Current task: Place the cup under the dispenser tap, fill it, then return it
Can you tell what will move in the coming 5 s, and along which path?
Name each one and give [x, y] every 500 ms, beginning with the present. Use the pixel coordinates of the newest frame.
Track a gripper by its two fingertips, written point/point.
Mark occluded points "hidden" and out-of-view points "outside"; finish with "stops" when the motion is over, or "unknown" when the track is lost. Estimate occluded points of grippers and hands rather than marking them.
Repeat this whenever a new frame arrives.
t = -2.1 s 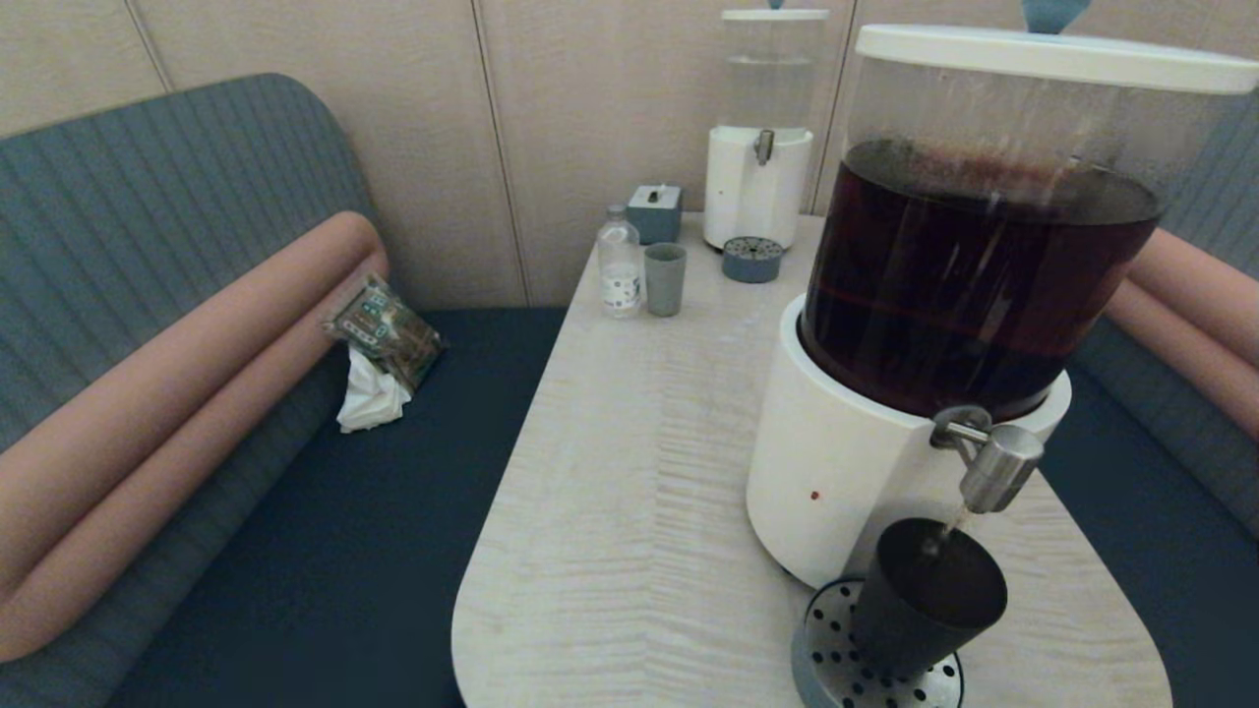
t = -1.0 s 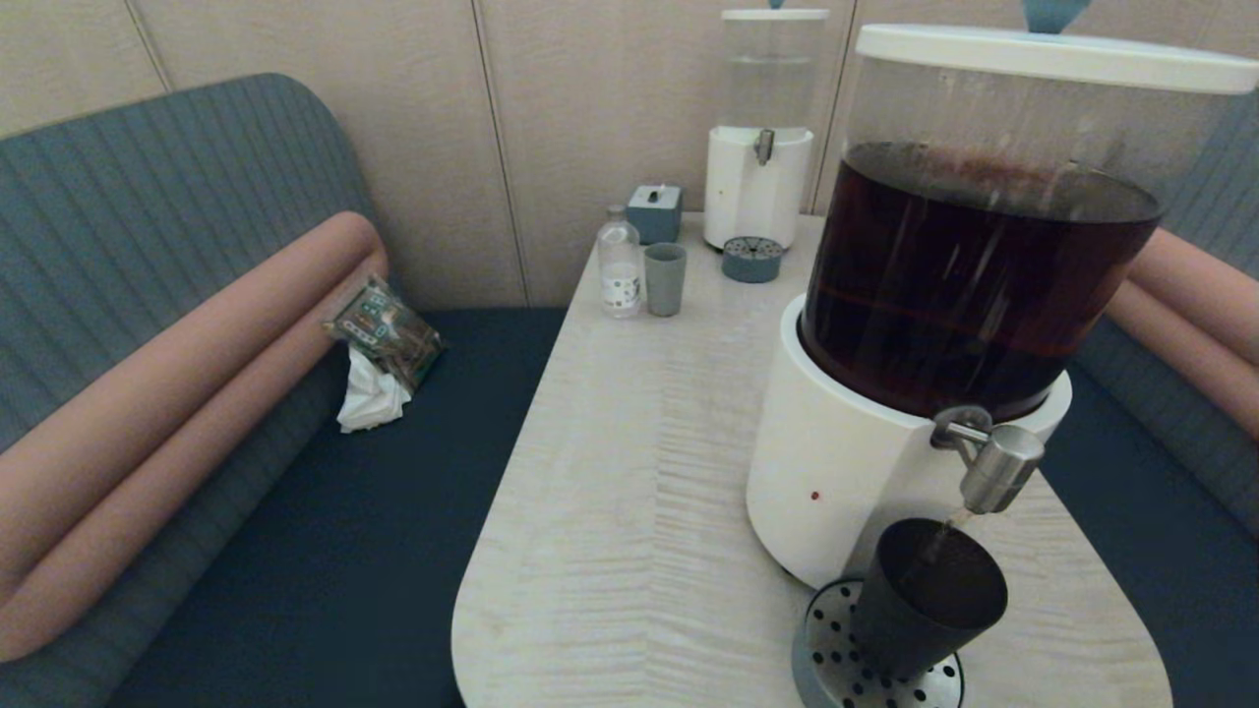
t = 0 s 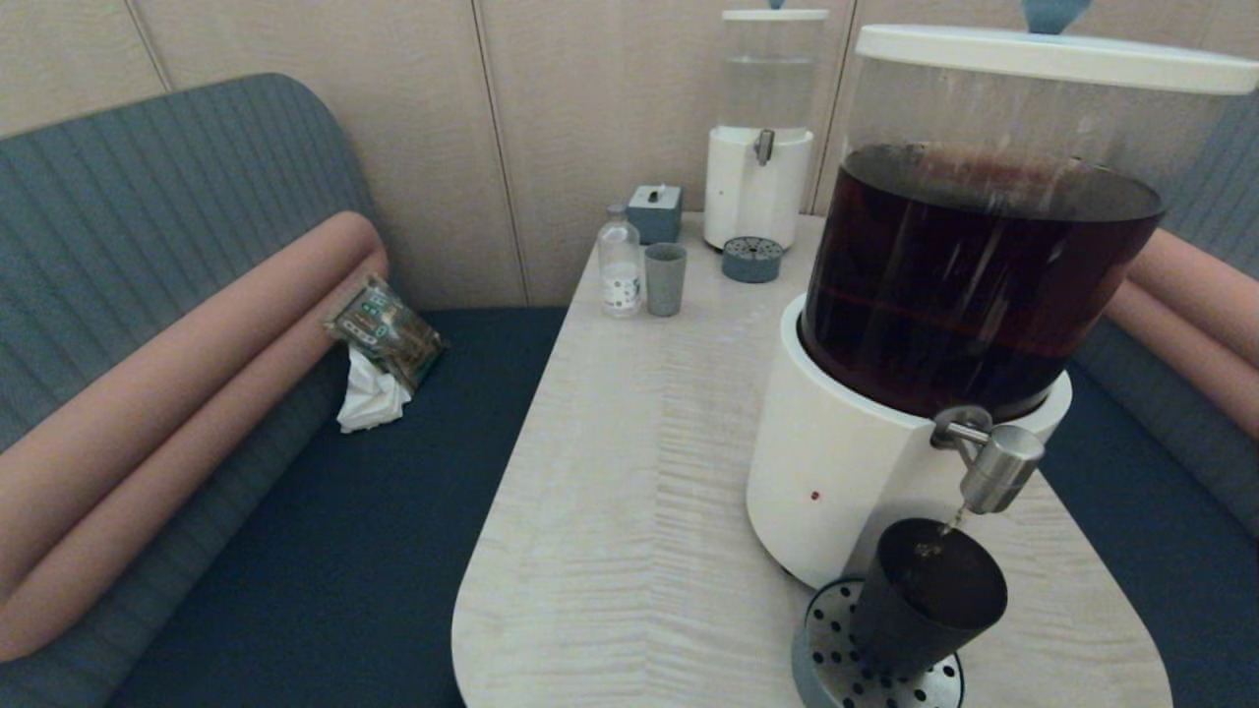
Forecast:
robot's left gripper: outside outside outside outside [275, 325]/[275, 327] [506, 293]/[508, 294] [662, 346]/[663, 349] [819, 397]/[820, 400] [881, 452]/[882, 455] [914, 425]/[916, 427] [924, 422]/[925, 425]

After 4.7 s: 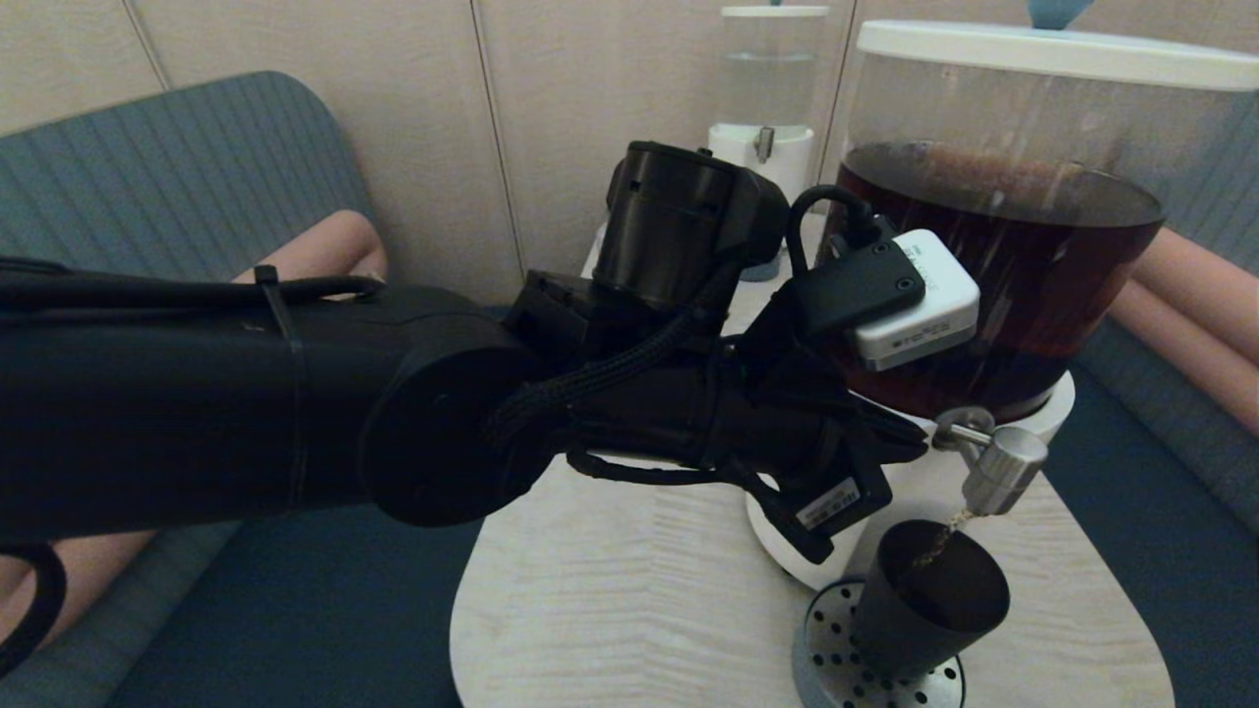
metal tap lever: [968, 433] [973, 433] [978, 434] [986, 431] [995, 423] stops
robot's left gripper: [917, 429]/[918, 432] [936, 422]/[938, 425] [960, 418]/[961, 421] [966, 408]/[967, 411] [984, 395]/[986, 398] [999, 395]/[1001, 398] [993, 399]/[995, 401] [891, 368]/[893, 370] [679, 307]/[681, 309] [533, 334]/[533, 335] [586, 405]/[586, 408]

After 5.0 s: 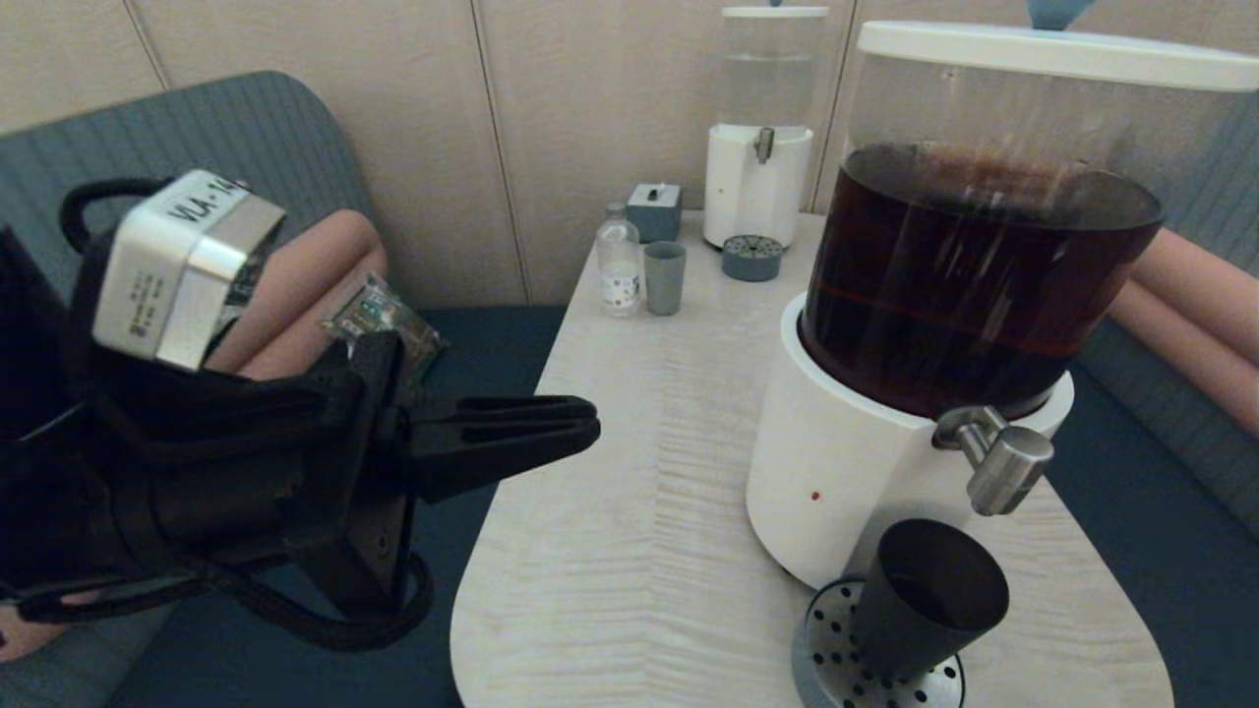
robot's left gripper: [586, 405]/[586, 408] [604, 444]/[625, 521] [663, 476]/[695, 600] [724, 530]/[759, 673] [778, 522]/[825, 657] [813, 516]/[874, 643] [828, 517]/[896, 641] [839, 524]/[910, 646] [844, 524]/[916, 642] [848, 514]/[921, 627] [853, 519]/[926, 632]

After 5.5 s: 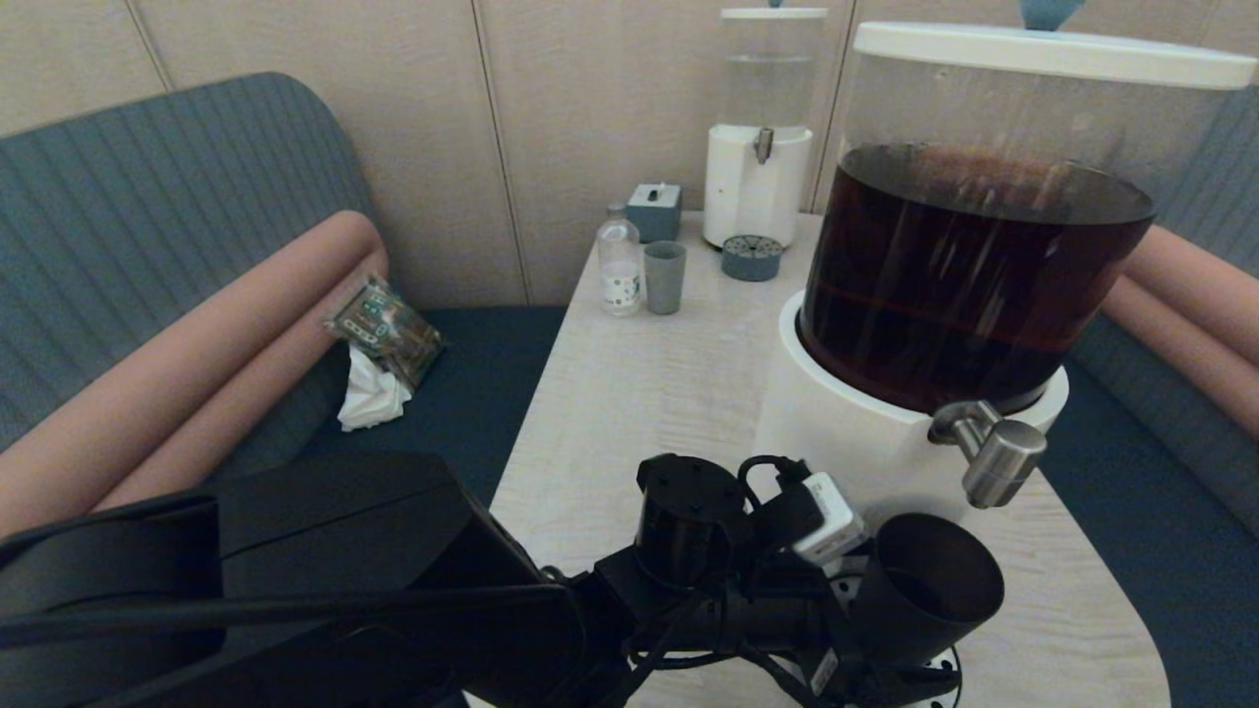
black cup: [925, 592] [926, 592] [927, 593] [928, 592] [925, 598] [914, 586] [900, 568] [886, 550] [817, 512] [744, 472] [679, 435]
robot's left gripper: [858, 522]/[933, 637] [864, 528]/[940, 645] [867, 531]/[942, 649] [879, 553]/[925, 626] [880, 558]/[922, 626] [880, 544]/[924, 613] [865, 547]/[908, 616] [834, 512]/[884, 570] [790, 489]/[841, 538] [713, 452]/[760, 490] [655, 424]/[699, 455]

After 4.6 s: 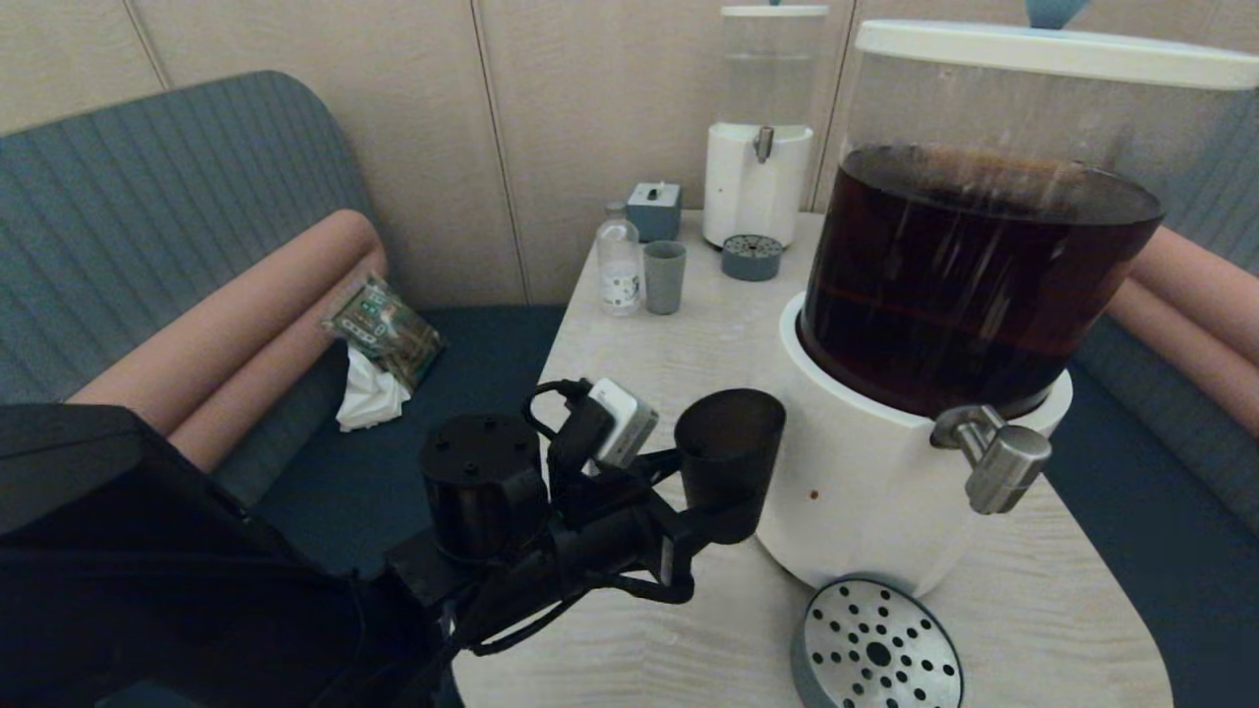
black cup: [730, 464] [666, 428] [598, 387] [597, 399] [595, 410] stops
robot's left gripper: [698, 446]/[744, 483] [642, 417]/[686, 445] [579, 380]/[619, 400] [565, 389]/[603, 405] [573, 415]/[609, 430] [572, 418]/[614, 437] [557, 420]/[614, 446] [528, 435]/[596, 469] [449, 414]/[533, 462] [309, 413]/[377, 455] [19, 332]/[21, 333]

